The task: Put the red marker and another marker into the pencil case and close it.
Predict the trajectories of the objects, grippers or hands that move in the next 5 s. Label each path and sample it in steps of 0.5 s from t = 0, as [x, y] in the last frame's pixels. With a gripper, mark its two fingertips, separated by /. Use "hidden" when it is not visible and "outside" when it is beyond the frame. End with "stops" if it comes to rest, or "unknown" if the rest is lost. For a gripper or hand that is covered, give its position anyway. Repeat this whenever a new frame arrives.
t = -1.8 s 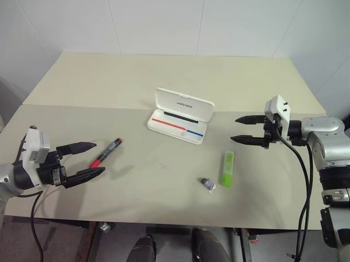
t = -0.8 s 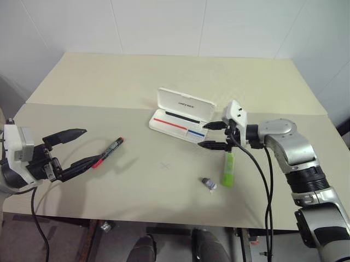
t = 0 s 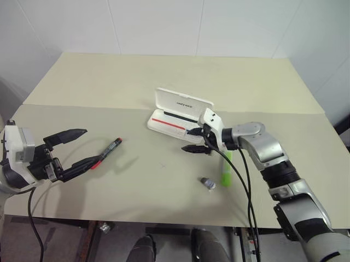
white pencil case: [180, 116] [180, 116] [178, 116] [175, 116] [166, 130] [156, 145] [150, 151] stops
left gripper: [87, 130]/[102, 157] [85, 134]/[100, 162] [84, 138]/[99, 165] [82, 141]/[98, 168] [84, 142]/[100, 168] [87, 143]/[103, 169] [89, 144]/[104, 169] [91, 143]/[107, 170] [92, 143]/[108, 170] [91, 141]/[109, 164] [84, 141]/[105, 156]
right gripper: [186, 132]/[181, 148] [187, 132]/[182, 147] [186, 135]/[182, 144] [184, 137]/[183, 141] [180, 153]/[179, 157] [173, 167]/[171, 171] [167, 172]/[166, 176] [166, 173]/[164, 177] [167, 168]/[166, 183] [170, 158]/[169, 179] [181, 140]/[180, 162]

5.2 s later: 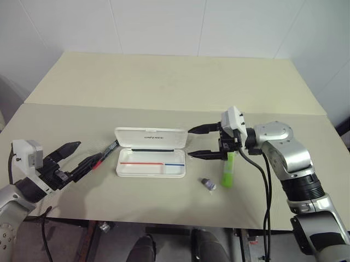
black marker with red cap: [106, 153] [109, 152] [109, 152] [114, 150] [110, 146] [107, 128] [123, 91] [167, 130] [174, 151] [163, 154] [161, 157]
left gripper: [81, 142]/[102, 154] [80, 152]/[95, 162] [100, 148]/[110, 159] [106, 147]/[115, 162] [105, 146]/[110, 154] [104, 131]/[106, 135] [115, 95]/[119, 102] [156, 130]/[159, 137] [163, 149]/[166, 157] [153, 152]/[156, 159] [158, 149]/[160, 164]
right gripper: [188, 132]/[187, 154] [203, 124]/[204, 147] [201, 122]/[200, 145] [201, 121]/[199, 143] [199, 118]/[197, 141] [198, 116]/[196, 140] [201, 121]/[201, 145] [212, 128]/[212, 150] [218, 131]/[218, 152] [219, 131]/[218, 153] [223, 136]/[221, 156]

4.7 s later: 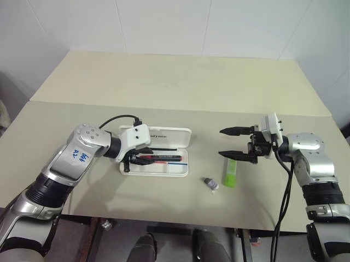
green highlighter: [231, 170] [231, 170] [231, 170] [231, 170] [233, 170] [236, 170] [228, 170] [229, 171] [228, 170] [227, 165] [227, 156]
left gripper: [154, 152]/[155, 162] [161, 148]/[164, 166] [169, 144]/[173, 170] [160, 146]/[161, 179] [142, 149]/[138, 184] [141, 146]/[137, 179] [143, 145]/[140, 177] [144, 144]/[141, 176] [144, 144]/[142, 176] [142, 144]/[141, 176] [139, 143]/[138, 175]
right gripper: [219, 132]/[218, 153] [225, 138]/[223, 159] [230, 145]/[228, 164] [235, 151]/[228, 167] [237, 158]/[225, 171] [239, 155]/[225, 169] [234, 151]/[220, 163] [234, 159]/[218, 170] [232, 160]/[216, 168] [228, 155]/[215, 160] [221, 148]/[213, 152]

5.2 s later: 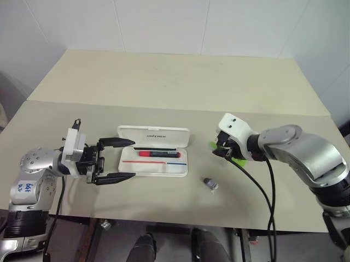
white pencil case: [155, 151] [155, 151] [155, 151] [149, 152] [148, 152] [148, 152] [148, 152] [148, 152] [149, 152] stops
green highlighter: [228, 154] [200, 157] [175, 161] [155, 164] [143, 165] [135, 165] [137, 168] [137, 168] [139, 166] stops
left gripper: [136, 142]/[136, 174] [123, 145]/[126, 175] [111, 147]/[116, 176] [96, 151]/[101, 181] [69, 149]/[77, 176] [68, 148]/[75, 175] [69, 148]/[77, 176] [74, 145]/[82, 172] [91, 143]/[98, 172] [97, 144]/[103, 173] [101, 145]/[106, 174]
right gripper: [219, 147]/[212, 152] [192, 153]/[187, 161] [172, 158]/[169, 166] [152, 160]/[149, 168] [131, 162]/[127, 170] [124, 162]/[119, 170] [126, 158]/[121, 177] [139, 153]/[133, 170] [166, 154]/[161, 175] [189, 158]/[188, 178] [208, 164]/[209, 185]

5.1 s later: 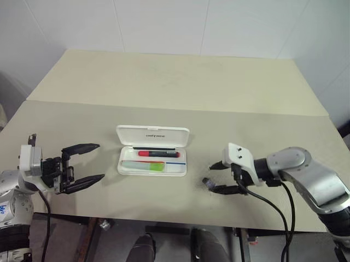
small purple-grey eraser: [209, 183] [209, 183] [207, 176] [195, 159] [178, 164] [173, 166] [176, 168] [176, 168] [176, 168] [176, 168] hidden
left gripper: [100, 145]/[105, 175] [100, 148]/[104, 177] [100, 148]/[104, 177] [99, 146]/[104, 175] [96, 145]/[102, 174] [94, 146]/[100, 175] [94, 141]/[101, 169] [97, 127]/[107, 146] [107, 124]/[107, 127] [125, 118]/[125, 121] [136, 130]/[136, 133]
right gripper: [209, 168]/[208, 189] [209, 174]/[207, 191] [207, 172]/[204, 180] [195, 155]/[192, 163] [178, 159]/[177, 167] [174, 156]/[173, 169] [176, 146]/[177, 168] [183, 130]/[183, 154] [193, 124]/[191, 147] [205, 129]/[204, 150] [213, 125]/[212, 146]

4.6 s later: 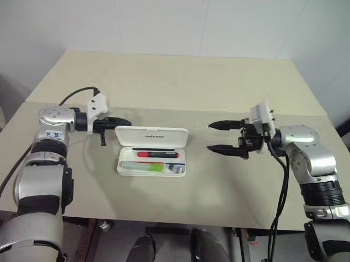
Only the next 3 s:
white pencil case: [152, 151] [152, 155] [152, 159] [151, 162] stops
left gripper: [131, 122]/[131, 125] [138, 132]/[137, 135] [144, 142]/[143, 144] [149, 150]/[148, 152] [134, 145]/[136, 158] [119, 140]/[123, 164] [104, 138]/[108, 168]
right gripper: [208, 126]/[207, 147] [214, 125]/[213, 146] [220, 124]/[219, 145] [224, 123]/[224, 144] [225, 119]/[224, 139] [226, 114]/[225, 135] [226, 112]/[224, 132]

